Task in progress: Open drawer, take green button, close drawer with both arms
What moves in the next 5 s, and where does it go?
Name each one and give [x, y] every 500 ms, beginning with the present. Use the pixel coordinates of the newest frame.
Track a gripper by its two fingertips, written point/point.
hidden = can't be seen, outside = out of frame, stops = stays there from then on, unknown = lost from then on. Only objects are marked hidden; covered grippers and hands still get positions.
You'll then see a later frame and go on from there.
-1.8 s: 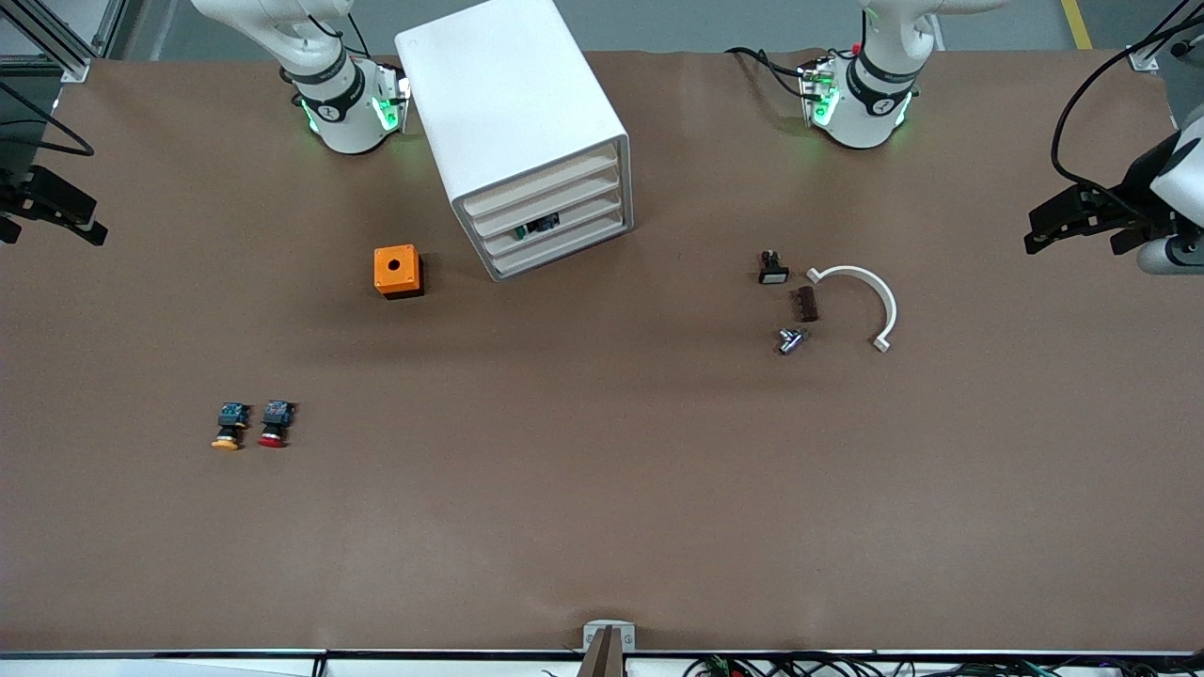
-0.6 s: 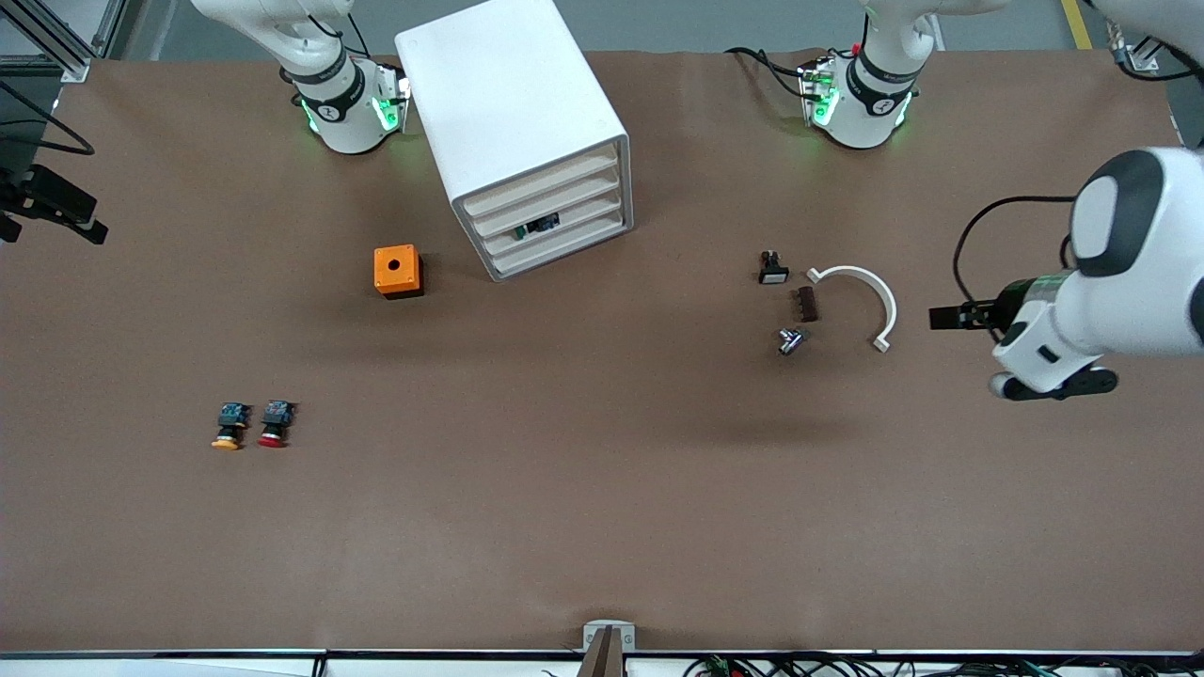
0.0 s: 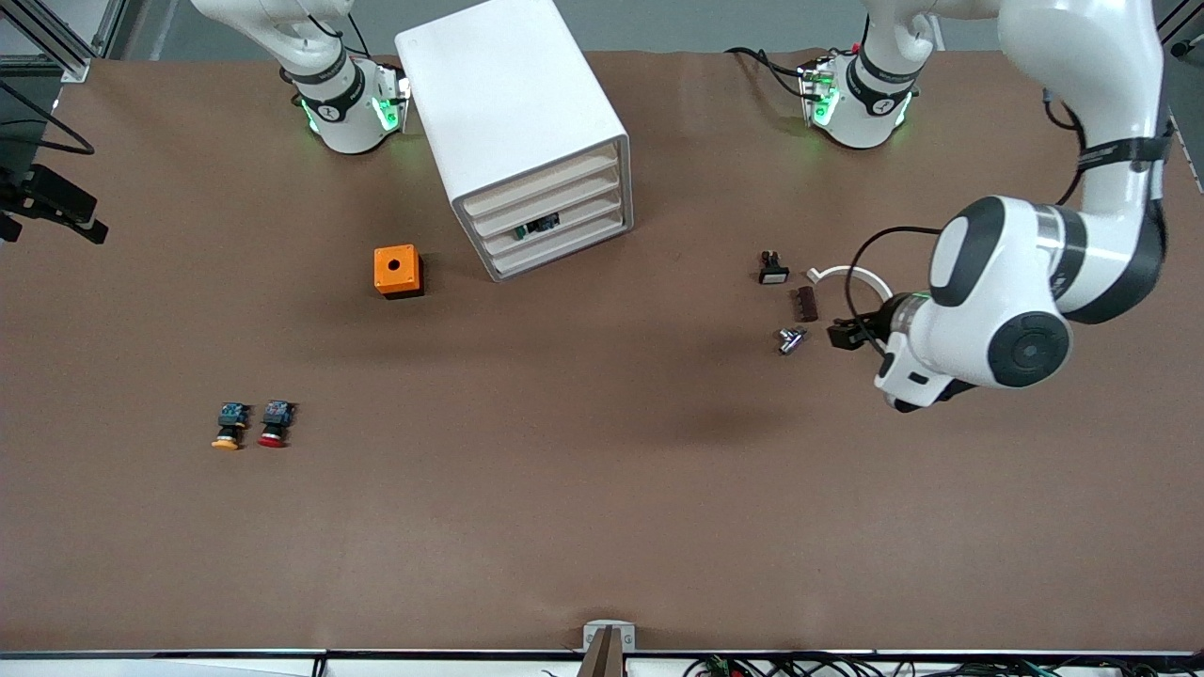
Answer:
white drawer: [534, 184] [534, 184] [534, 184] [534, 184] [534, 184] [534, 184] [534, 184] [534, 184] [534, 184] [540, 196] [553, 220]
green push button: [538, 226] [538, 226] [538, 226] [538, 226] [538, 226] [538, 226] [538, 226] [538, 226] [538, 226] [545, 237] [558, 262]
robot's left gripper: [839, 325]/[895, 302] [752, 338]/[787, 294] [689, 337]/[703, 289] [640, 301]/[645, 258] [611, 268]/[613, 241] [600, 250]/[600, 228] [594, 224]/[593, 204] [588, 203]/[588, 195] [588, 198]/[588, 196] [593, 207]/[593, 205] [611, 242]/[610, 239]
robot's right gripper: [21, 235]/[101, 237] [21, 234]/[101, 236] [21, 234]/[101, 236] [21, 234]/[101, 236] [21, 234]/[101, 236] [21, 234]/[101, 236] [21, 234]/[101, 236] [21, 234]/[101, 236] [38, 230]/[114, 241] [115, 223]/[179, 249] [216, 233]/[266, 271]

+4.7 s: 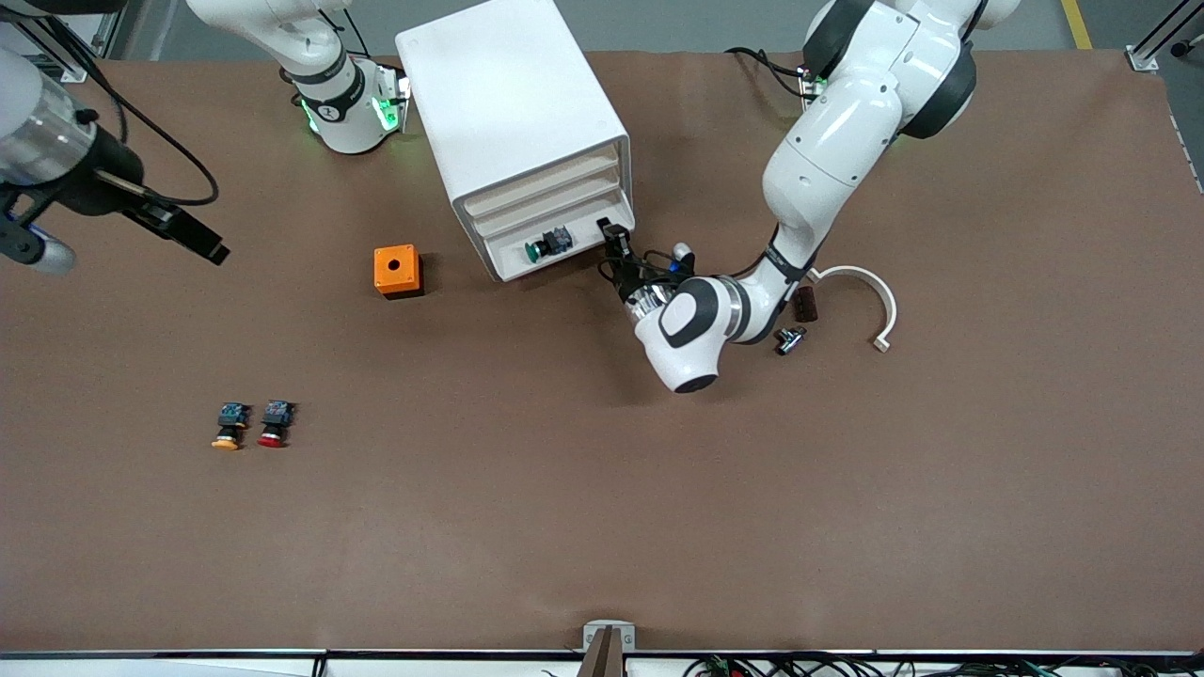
white drawer: [544, 203] [559, 232] [564, 244] stops
green push button: [549, 244] [565, 275] [568, 288] [568, 288] [568, 288] [568, 288] [568, 288] [567, 289] [533, 309] [438, 347] [353, 384]
robot's left gripper: [600, 221]/[599, 218] [616, 253]/[616, 250] [621, 266]/[620, 261] [626, 289]/[627, 262] [634, 314]/[651, 273] [646, 328]/[679, 286] [670, 357]/[712, 320] [687, 389]/[732, 356] [679, 388]/[727, 359] [662, 377]/[711, 352] [628, 352]/[675, 329]
robot's right gripper: [160, 224]/[218, 256] [263, 247]/[309, 289] [361, 273]/[402, 318] [466, 280]/[501, 322] [520, 276]/[550, 316] [546, 269]/[573, 306] [559, 267]/[585, 301] [567, 280]/[578, 296] [544, 291]/[557, 307] [437, 327]/[456, 339] [334, 371]/[356, 378]

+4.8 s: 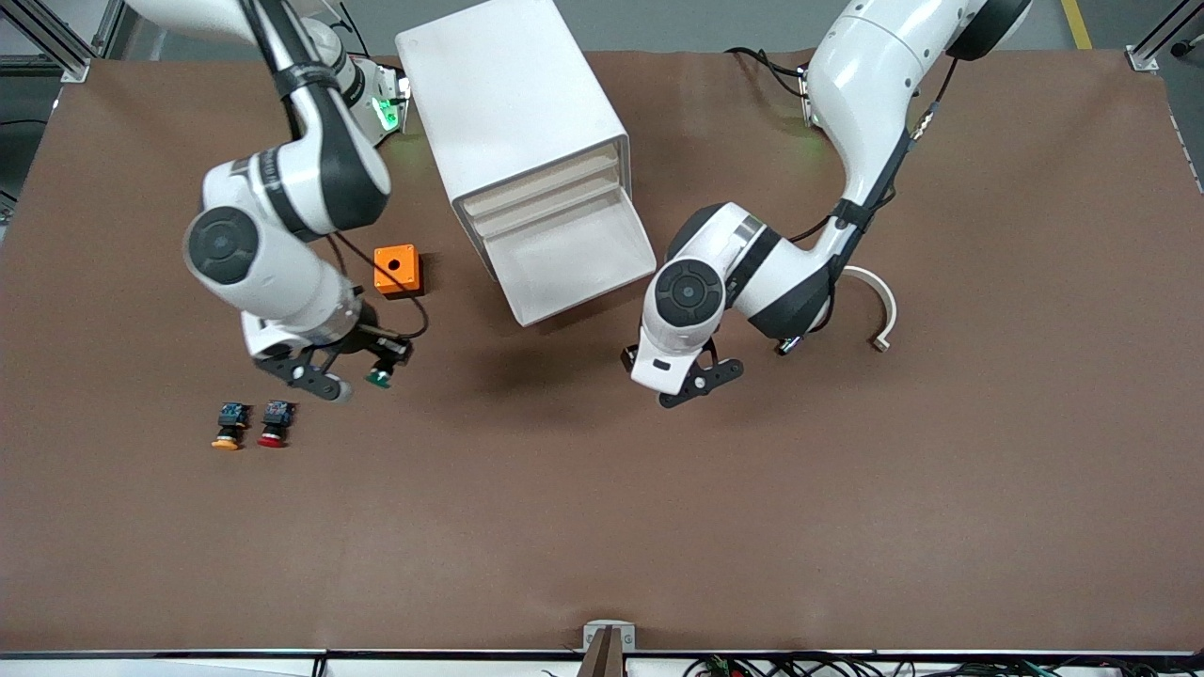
white drawer: [564, 244] [564, 244] [564, 244] [556, 229] [546, 211] [538, 192] stops
green push button: [384, 367] [314, 407] [293, 438] [311, 442] [328, 443] stops
robot's left gripper: [642, 360]/[690, 338] [610, 335]/[657, 316] [585, 311]/[632, 296] [578, 295]/[624, 280] [563, 275]/[607, 257] [550, 253]/[594, 235] [541, 243]/[584, 222] [542, 246]/[584, 225] [598, 304]/[643, 276] [742, 345]/[795, 317] [839, 335]/[897, 315]
robot's right gripper: [382, 349]/[403, 359] [309, 394]/[331, 398] [285, 429]/[306, 431] [313, 430]/[333, 433] [305, 436]/[339, 441] [242, 451]/[291, 457] [135, 435]/[198, 435] [70, 336]/[142, 335] outside/[79, 260] [7, 240]/[92, 241] [9, 230]/[94, 231]

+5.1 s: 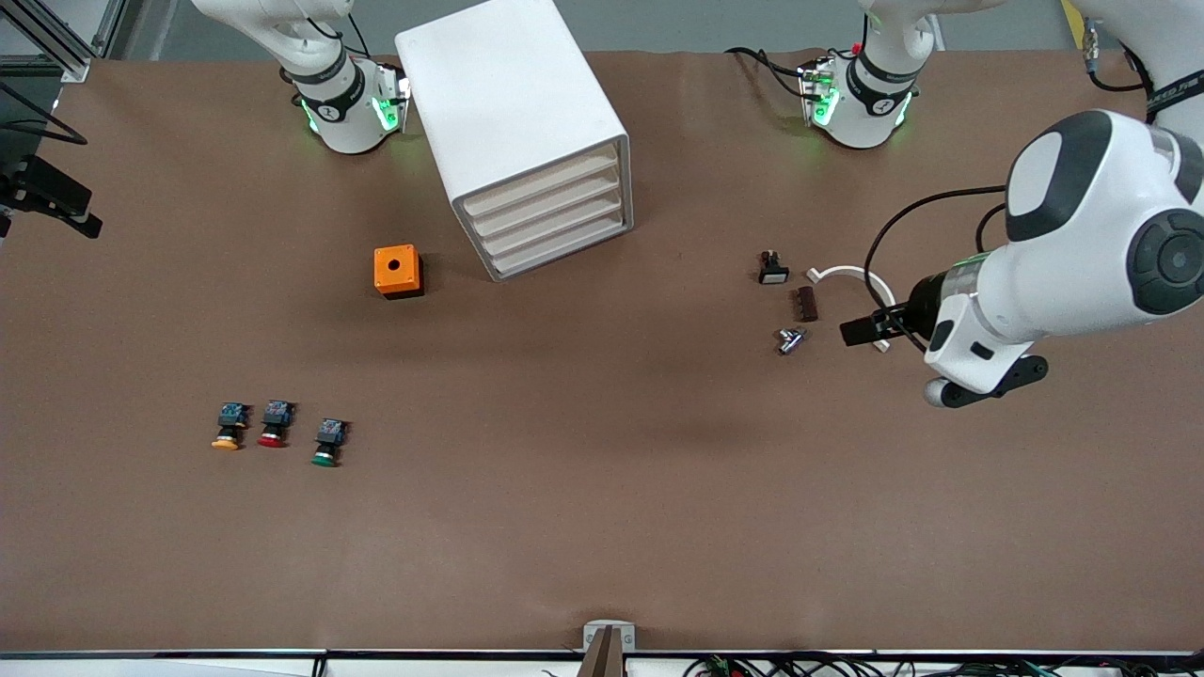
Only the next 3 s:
robot's left gripper: [846, 332]/[906, 314] [941, 291]/[1006, 284] [985, 251]/[1054, 249] [1001, 254]/[1074, 253] [1012, 256]/[1088, 255] [1017, 237]/[1095, 237] [1015, 227]/[1093, 226]

